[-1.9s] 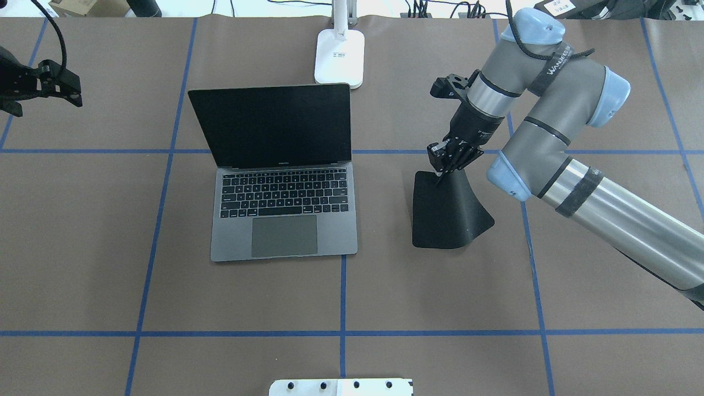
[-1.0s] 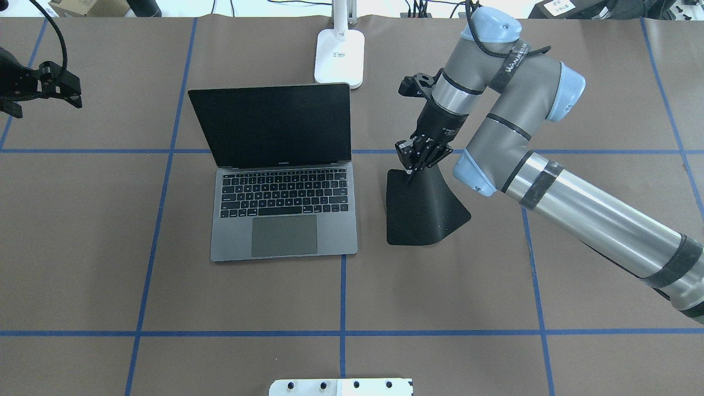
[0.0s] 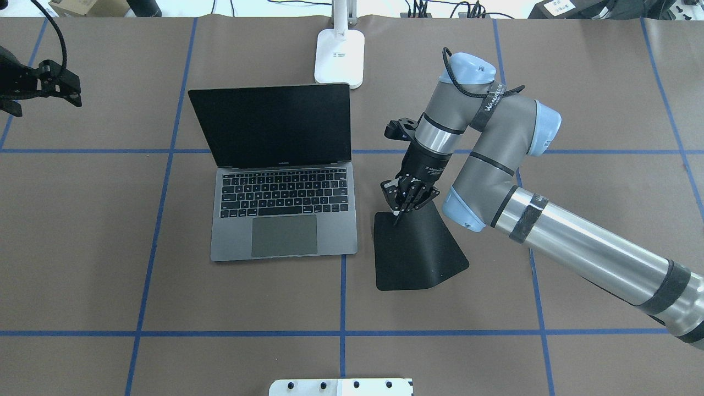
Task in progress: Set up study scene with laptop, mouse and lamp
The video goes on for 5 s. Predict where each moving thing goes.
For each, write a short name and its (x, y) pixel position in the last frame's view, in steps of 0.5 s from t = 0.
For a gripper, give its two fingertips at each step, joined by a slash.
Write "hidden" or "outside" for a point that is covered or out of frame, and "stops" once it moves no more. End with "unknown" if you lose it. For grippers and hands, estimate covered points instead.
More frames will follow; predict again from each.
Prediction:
robot's left gripper: (21, 110)/(76, 102) (21, 110)/(76, 102) (21, 111)/(76, 103) (21, 112)/(76, 103) (21, 112)/(77, 103) (22, 112)/(77, 104) (22, 112)/(77, 103) (21, 112)/(77, 104) outside/(49, 122) outside outside
robot's right gripper: (395, 220)/(395, 220) (401, 215)/(401, 215) (403, 210)/(403, 210) (399, 207)/(399, 207) (398, 206)/(399, 206) (388, 198)/(415, 197) (392, 183)/(426, 182) (407, 153)/(441, 154) (474, 105)/(509, 110) (540, 90)/(577, 93) (592, 86)/(631, 85)

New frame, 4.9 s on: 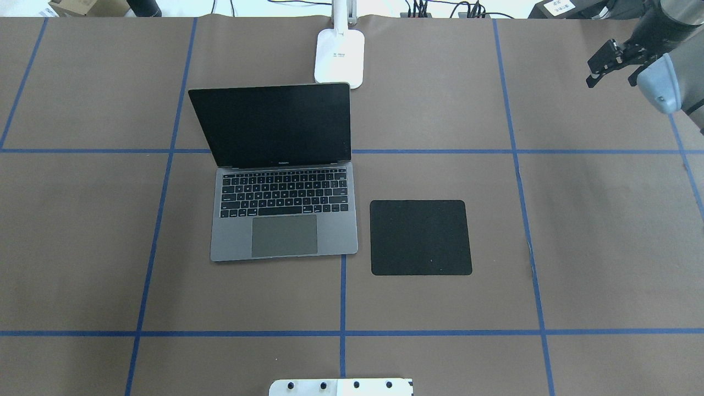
robot's right gripper: (587, 86)/(626, 84) (606, 95)/(645, 93) (607, 97)/(647, 95) (607, 97)/(647, 95) (607, 97)/(647, 95) (606, 97)/(646, 95) (605, 98)/(645, 96) (603, 99)/(643, 97) stops

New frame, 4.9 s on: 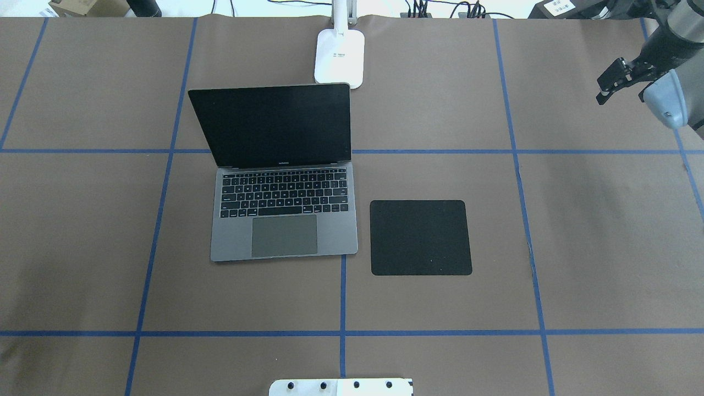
white computer mouse: hidden hidden hidden hidden (24, 327) (69, 304) (144, 275) (209, 260) (258, 251) (307, 242) (354, 232)
robot's left gripper: outside outside outside outside outside/(23, 345) (56, 310)/(83, 308) (133, 277)/(161, 272) (199, 266)/(228, 259) (261, 262)/(291, 255) (317, 240)/(347, 233) (352, 233)/(382, 226)

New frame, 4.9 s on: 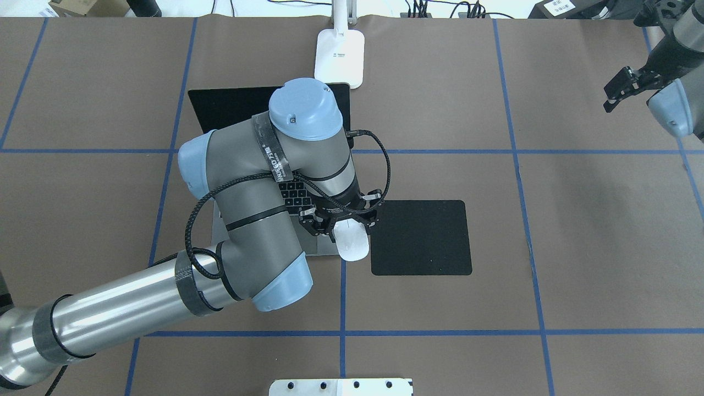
white computer mouse: (350, 233) (388, 224) (398, 223) (405, 225) (408, 230) stops
robot's left gripper: (348, 234)/(378, 228) (377, 227)/(406, 222) (389, 226)/(417, 222) (394, 231)/(421, 227) (395, 235)/(422, 231) (390, 234)/(431, 228) (384, 229)/(426, 222) (326, 212)/(367, 204) (238, 197)/(280, 192) (102, 176)/(146, 177) outside
robot's right gripper: (607, 109)/(647, 106) (607, 109)/(648, 107) (607, 109)/(647, 106) (607, 108)/(647, 105) (607, 108)/(647, 105) (607, 108)/(647, 105) (607, 107)/(647, 104) (619, 105)/(660, 103) (630, 110)/(672, 109) (633, 107)/(675, 105) (661, 106)/outside

